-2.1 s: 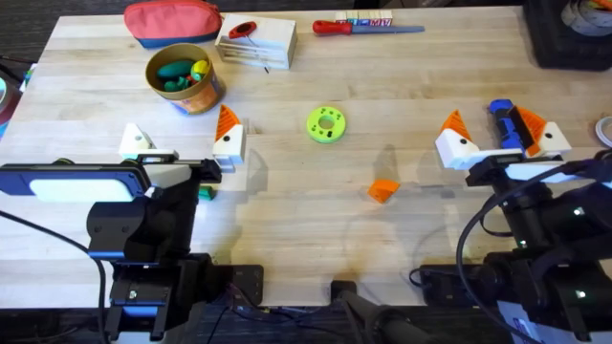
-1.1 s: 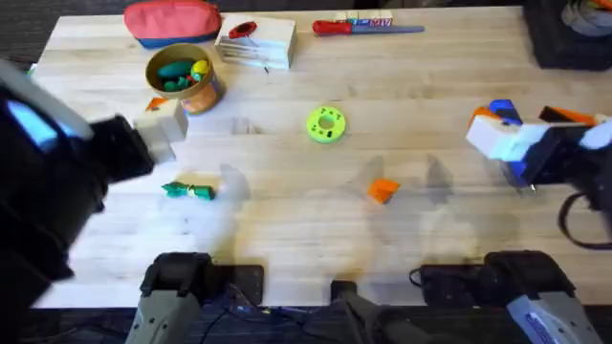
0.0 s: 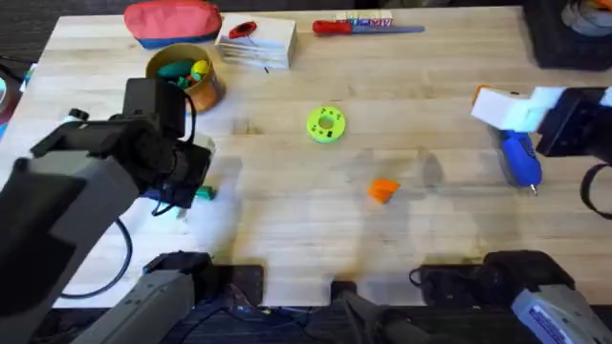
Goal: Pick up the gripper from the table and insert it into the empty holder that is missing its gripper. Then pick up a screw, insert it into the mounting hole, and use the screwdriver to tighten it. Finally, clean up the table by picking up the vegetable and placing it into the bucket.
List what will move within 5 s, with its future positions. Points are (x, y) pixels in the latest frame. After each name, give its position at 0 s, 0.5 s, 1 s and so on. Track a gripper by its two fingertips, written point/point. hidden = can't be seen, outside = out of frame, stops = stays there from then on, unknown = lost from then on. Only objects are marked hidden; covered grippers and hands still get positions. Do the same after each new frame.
robot's left gripper: (196, 196)/(208, 163) (223, 148)/(248, 125) (305, 77)/(354, 101) (305, 94)/(351, 123) (292, 106)/(336, 149) (304, 143)/(338, 184) stops
robot's right gripper: (483, 92)/(544, 92) (483, 94)/(543, 94) (482, 94)/(543, 94) (482, 94)/(543, 94) (482, 94)/(543, 94) (483, 94)/(543, 94) (483, 94)/(543, 94) (481, 94)/(541, 95) (413, 160)/(455, 149) (385, 207)/(419, 173) (375, 205)/(397, 179)

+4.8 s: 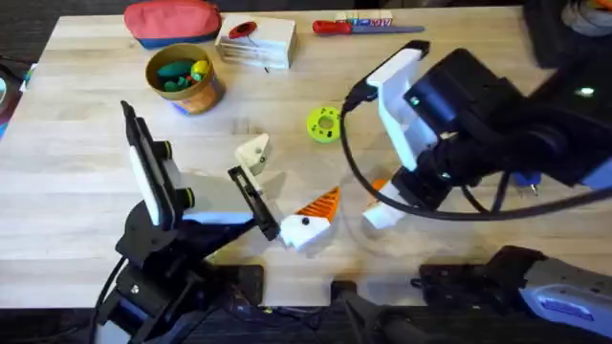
orange gripper finger: (383, 190) (383, 190) (389, 177) (415, 109) (380, 126) (322, 158) (310, 166) (302, 167) (291, 162) (284, 160) (286, 161)
robot's left gripper: (306, 145)/(340, 188) (306, 145)/(340, 188) (306, 145)/(340, 188) (307, 145)/(340, 188) (312, 150)/(344, 196) (324, 164)/(349, 216) (324, 165)/(349, 216) (324, 165)/(349, 216) (321, 162)/(348, 211) (317, 158)/(346, 203) (322, 162)/(349, 211)
robot's right gripper: (376, 209)/(406, 175) (377, 198)/(391, 182) (394, 190)/(394, 190) (433, 115)/(433, 115) (390, 133)/(390, 133) (338, 155)/(338, 155) (326, 170)/(326, 170) (323, 161)/(323, 161) (303, 164)/(303, 164) (293, 156)/(293, 156) (290, 147)/(298, 161)

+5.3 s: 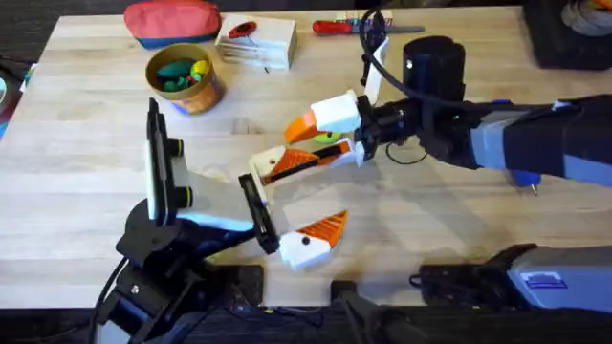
small black screw: (330, 134) (330, 134) hidden hidden hidden hidden hidden hidden hidden (322, 110) (281, 150)
robot's right gripper: (291, 139)/(302, 160) (323, 78)/(341, 88) (325, 124)/(351, 102) (325, 135)/(339, 116) (327, 138)/(336, 126) (328, 135)/(335, 127) (329, 131)/(329, 131) (337, 121)/(337, 121) (352, 103)/(352, 103) (338, 81)/(338, 81) (279, 143)/(279, 143)

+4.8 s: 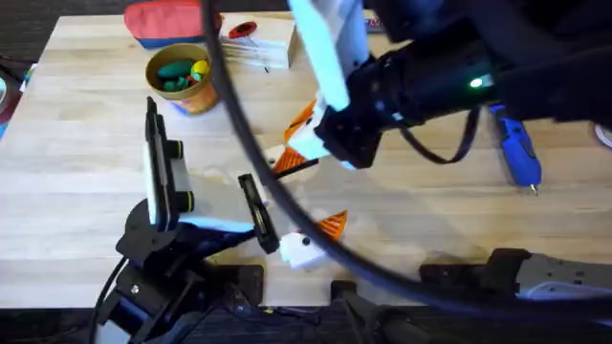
orange gripper finger: (290, 163) (290, 163) (290, 163) (290, 163) (290, 163) (290, 163) (290, 163) (290, 162) (292, 167) (302, 184) (302, 184)
small black screw: (286, 146) (273, 156) (266, 161) (266, 161) (269, 162) hidden hidden hidden (273, 164) (281, 183) (281, 183)
robot's left gripper: (322, 162)/(349, 212) (322, 162)/(348, 212) (322, 162)/(348, 212) (322, 162)/(348, 212) (322, 162)/(348, 212) (322, 161)/(348, 212) (321, 161)/(348, 211) (321, 161)/(348, 211) (321, 161)/(348, 211) (333, 182)/(333, 182) (333, 182)/(333, 182)
robot's right gripper: (295, 131)/(295, 131) (273, 147)/(273, 147) (273, 151)/(273, 151) (274, 151)/(274, 151) (276, 154)/(276, 154) (276, 158)/(276, 158) (271, 169)/(282, 144) (310, 142)/(344, 85) (383, 187)/(411, 126) (384, 225)/(401, 162) (424, 120)/(473, 102)

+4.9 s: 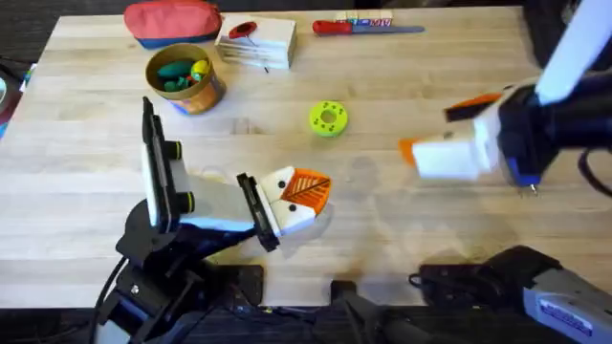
blue electric screwdriver: (516, 144) (516, 144) (516, 144) (516, 144) (515, 144) (506, 148) (540, 92) (547, 53) (463, 40) (356, 62) (291, 65)
robot's right gripper: (405, 147)/(446, 116) (512, 97)/(572, 102) (518, 111)/(571, 97) (490, 125)/(529, 114) (488, 129)/(516, 122) (500, 130)/(500, 130) (546, 70)/(546, 70) outside outside outside (268, 25)/(268, 25)

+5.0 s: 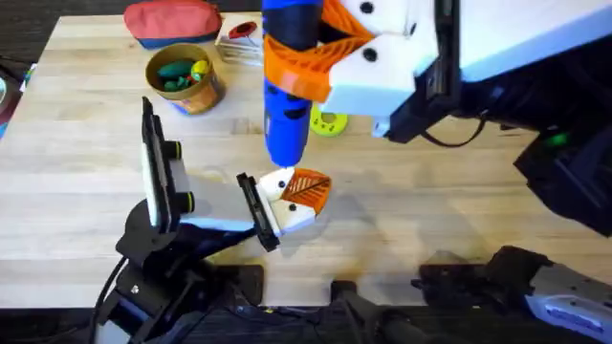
orange gripper finger: (302, 184) (302, 184) (302, 184) (302, 184) (302, 184) (302, 184) (302, 184) (302, 184) (302, 184) (302, 184) (295, 172)
small black screw: (281, 183) (281, 183) (281, 183) (281, 183) (281, 183) (281, 183) (281, 183) (281, 183) (281, 183) (281, 183) (275, 171)
blue electric screwdriver: (291, 65) (272, 76) (268, 82) (267, 82) (269, 80) (267, 79) (294, 54) (392, 36) hidden hidden hidden
robot's left gripper: (333, 182)/(333, 182) (333, 182)/(333, 182) (332, 182)/(332, 182) (332, 182)/(332, 182) (332, 182)/(332, 182) (332, 182)/(332, 182) (332, 182)/(332, 182) (332, 182)/(332, 182) (332, 182)/(332, 182) (332, 182)/(332, 182) (325, 169)/(340, 195)
robot's right gripper: (268, 25)/(268, 25) (250, 50)/(250, 50) (246, 59)/(246, 59) (247, 49)/(247, 49) (248, 54)/(248, 54) (248, 61)/(248, 61) (272, 4)/(272, 4) outside (418, 61)/(418, 61) (409, 94)/(415, 76) (394, 102)/(419, 64)

